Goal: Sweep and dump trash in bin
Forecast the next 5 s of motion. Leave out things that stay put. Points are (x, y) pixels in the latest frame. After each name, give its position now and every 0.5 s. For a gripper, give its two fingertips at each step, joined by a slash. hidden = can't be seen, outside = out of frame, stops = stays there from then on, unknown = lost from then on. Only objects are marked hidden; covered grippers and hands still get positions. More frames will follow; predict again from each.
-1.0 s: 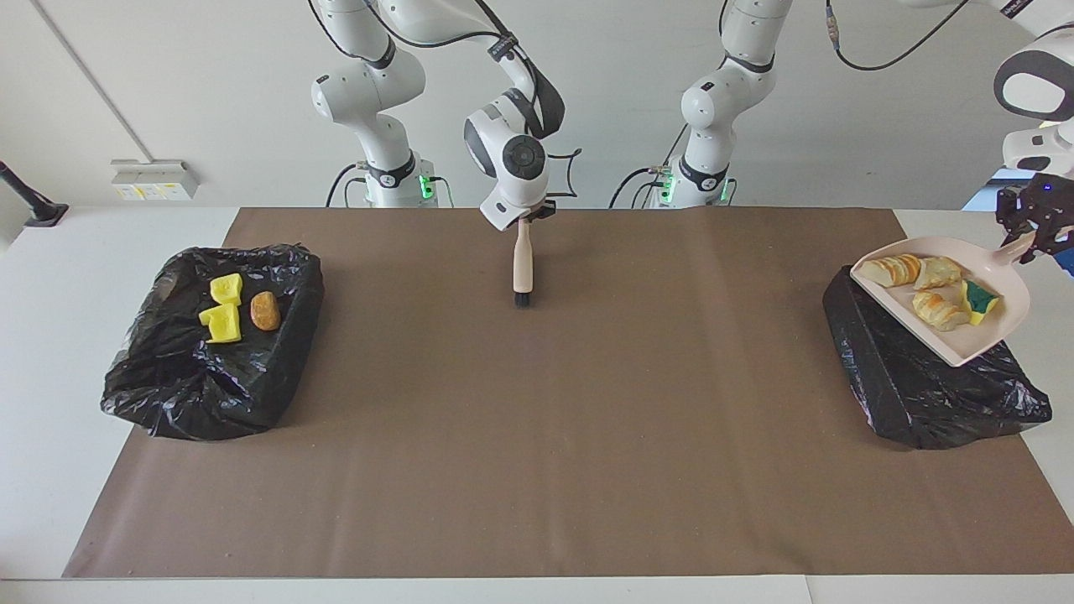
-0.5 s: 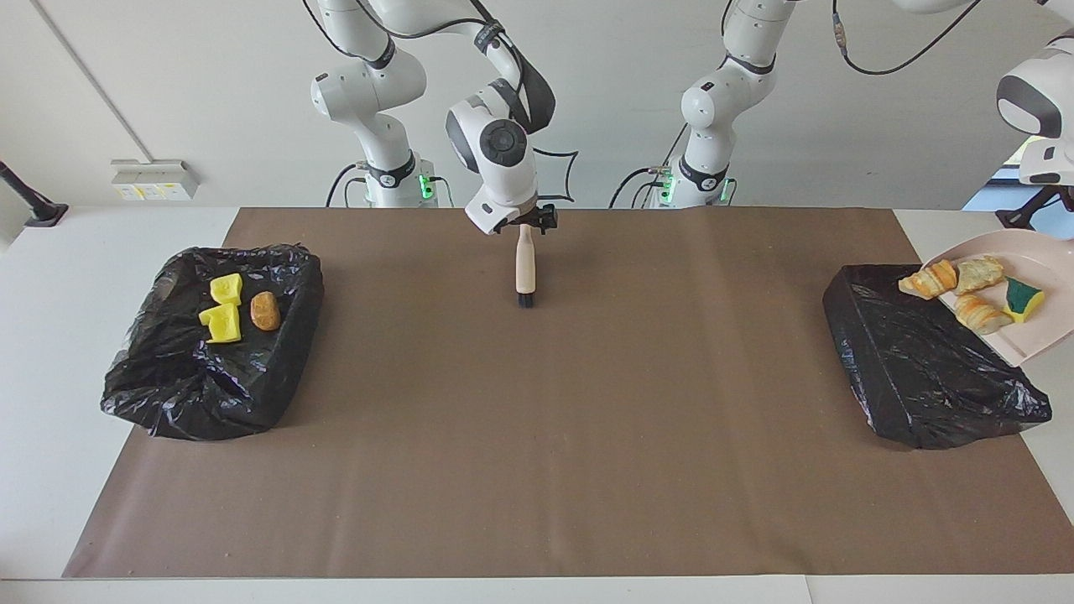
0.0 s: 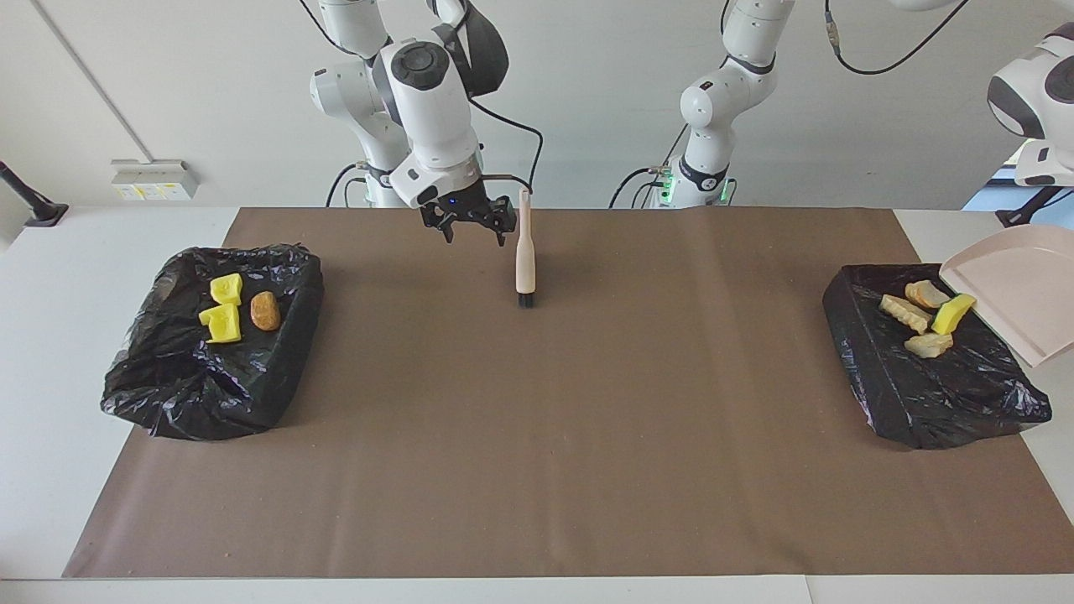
pink dustpan: (1027, 292) (1000, 299) (963, 310) (846, 361) (722, 372) (635, 390) (553, 410) (534, 417) stops
yellow and green sponge: (953, 314) (926, 317) (898, 327) stops
robot's left gripper: outside outside (1004, 261)/(1023, 272) (870, 289)/(890, 297) (719, 302)/(737, 307) (597, 332)/(614, 334) (539, 347)/(556, 348) (525, 355)/(542, 356) (529, 356)/(545, 357) (540, 351)/(580, 353) (650, 311)/(705, 319)
robot's right gripper: (454, 239)/(501, 242) (379, 236)/(432, 239) (295, 203)/(350, 211) (221, 197)/(277, 203) (244, 205)/(302, 208) (272, 198)/(333, 199) (233, 185)/(292, 189) stops

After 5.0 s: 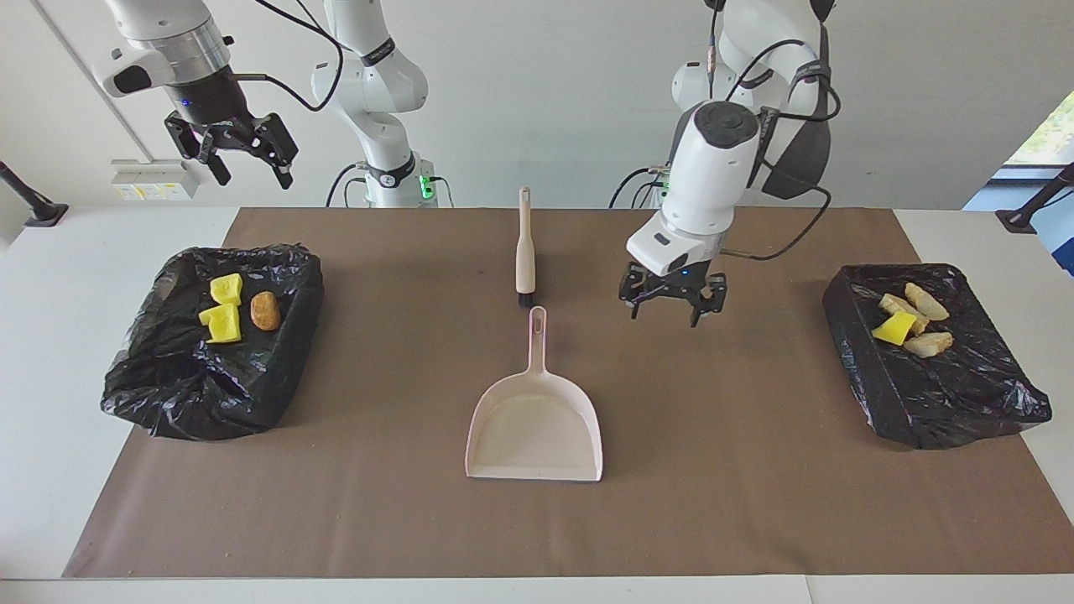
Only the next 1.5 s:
robot's left gripper: (650, 311)/(705, 319) (770, 246)/(834, 256) (822, 200)/(890, 210) (821, 191)/(887, 201)

